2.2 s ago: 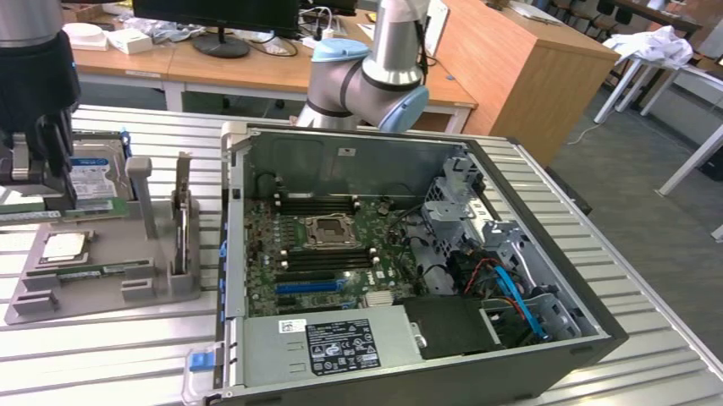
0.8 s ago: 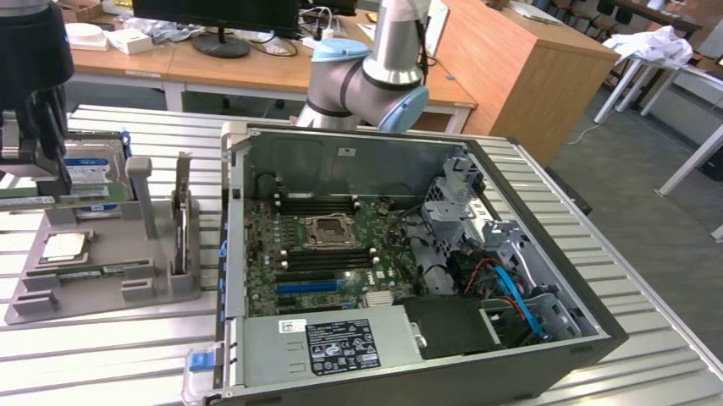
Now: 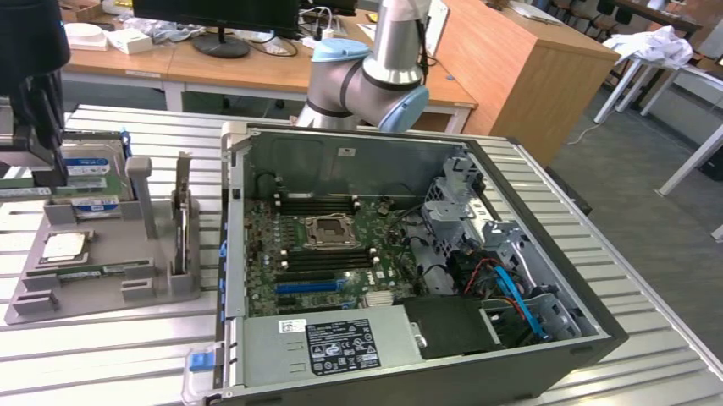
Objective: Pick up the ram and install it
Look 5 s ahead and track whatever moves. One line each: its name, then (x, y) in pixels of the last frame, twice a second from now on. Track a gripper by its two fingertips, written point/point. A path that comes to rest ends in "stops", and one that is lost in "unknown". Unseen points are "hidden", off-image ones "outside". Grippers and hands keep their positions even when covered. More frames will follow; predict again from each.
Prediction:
green RAM stick: (47, 187) (45, 182) (42, 175) (38, 169) (36, 164) (33, 158) (31, 153) (29, 148) (32, 147) (37, 147) (41, 148)
gripper: (55, 183)/(54, 185) (52, 178)/(52, 179) (50, 171)/(49, 173) (47, 165)/(47, 166) (45, 159)/(44, 160) (42, 153)/(42, 154) (40, 146)/(39, 147) (38, 140)/(37, 142) (39, 141)/(39, 142) (46, 141)/(46, 143) (53, 142)/(52, 143)

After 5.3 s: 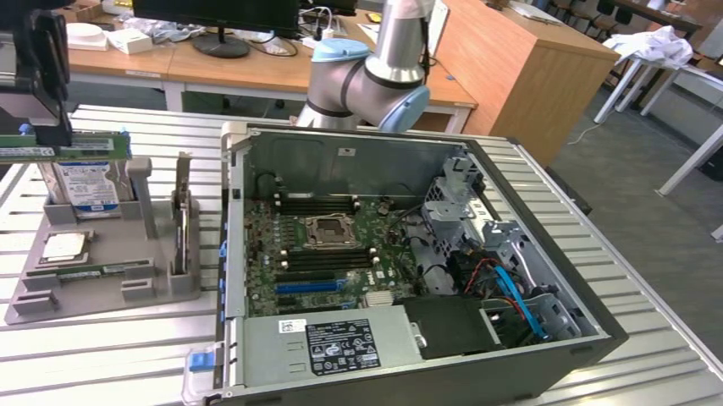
green RAM stick: (44, 148) (48, 148) (51, 149) (55, 150) (59, 150) (62, 151) (65, 152) (69, 152) (72, 153) (76, 153) (81, 153)
gripper: (57, 142)/(56, 143) (63, 143)/(62, 144) (68, 143)/(68, 145) (74, 144)/(73, 145) (76, 144)/(76, 146) (80, 145)/(80, 146) (85, 145)/(84, 147) (89, 146)/(88, 147) (93, 146)/(92, 148) (97, 147)/(97, 148) (102, 147)/(101, 149)

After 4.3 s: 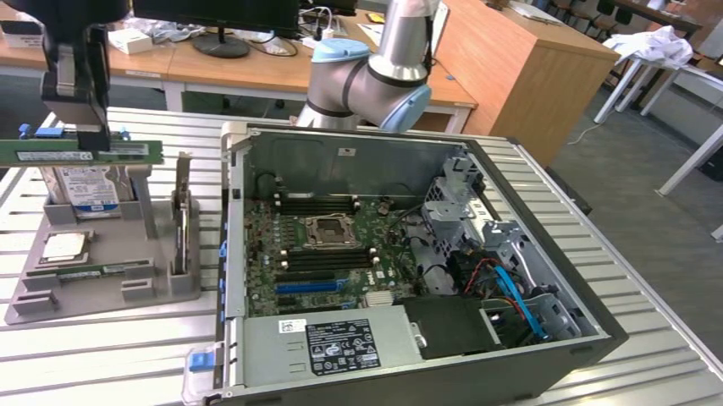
green RAM stick: (75, 153) (79, 153) (83, 154) (87, 154) (91, 155) (96, 156) (99, 156) (103, 156) (108, 157) (112, 157) (116, 157)
gripper: (95, 147)/(95, 148) (100, 147)/(100, 149) (104, 148)/(104, 149) (109, 148)/(109, 150) (114, 149)/(113, 150) (118, 149)/(118, 151) (121, 150)/(121, 151) (125, 150)/(125, 152) (129, 151)/(129, 152) (133, 151)/(133, 152) (137, 152)/(137, 153)

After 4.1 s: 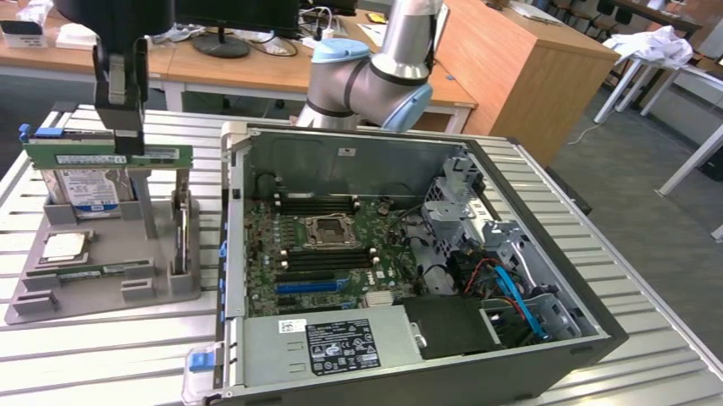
green RAM stick: (108, 157) (113, 157) (117, 157) (122, 158) (126, 158) (131, 158) (137, 159) (143, 160) (150, 161) (156, 161) (163, 161)
gripper: (130, 151)/(130, 152) (134, 151)/(134, 153) (138, 152)/(138, 153) (143, 152)/(142, 154) (146, 152)/(146, 154) (151, 153)/(151, 154) (157, 154)/(157, 155) (163, 154)/(163, 156) (168, 155)/(168, 156) (174, 156)/(174, 157) (181, 156)/(181, 158)

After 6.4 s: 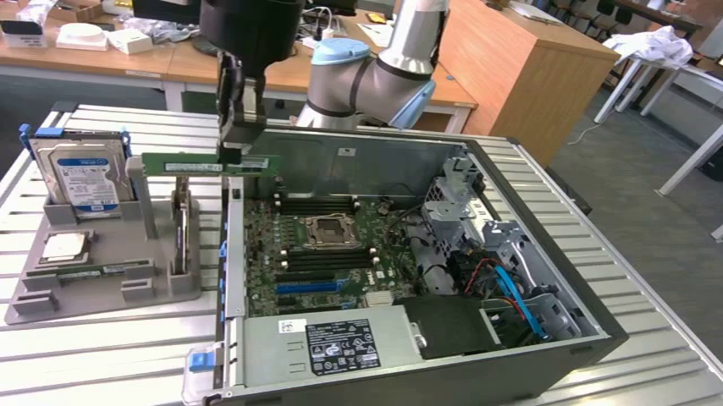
green RAM stick: (211, 165) (221, 165) (231, 166) (241, 166) (251, 166) (261, 167) (271, 167) (280, 168) (290, 168) (299, 169) (309, 169)
gripper: (226, 160)/(226, 161) (236, 161)/(236, 162) (246, 161)/(246, 162) (257, 162)/(257, 163) (266, 162)/(266, 163) (275, 163)/(276, 164) (285, 163)/(285, 164) (294, 164)/(295, 165) (304, 164)/(304, 165) (314, 165)/(314, 166) (322, 165)/(323, 166)

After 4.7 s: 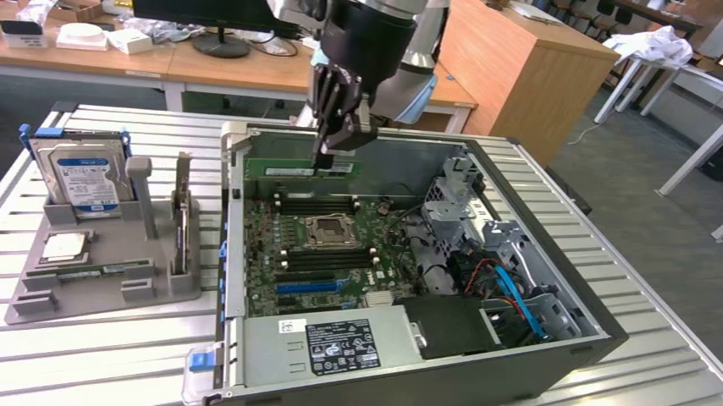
green RAM stick: (303, 169) (312, 170) (322, 170) (332, 170) (340, 171) (348, 171) (356, 172) (364, 172) (372, 173) (379, 173) (387, 173)
gripper: (317, 165)/(318, 166) (329, 166)/(329, 167) (338, 166)/(338, 167) (347, 167)/(347, 168) (355, 167)/(355, 168) (363, 168)/(363, 169) (370, 168)/(371, 169) (378, 168)/(379, 170) (387, 169)/(387, 170) (394, 168)/(395, 170) (401, 168)/(401, 169)

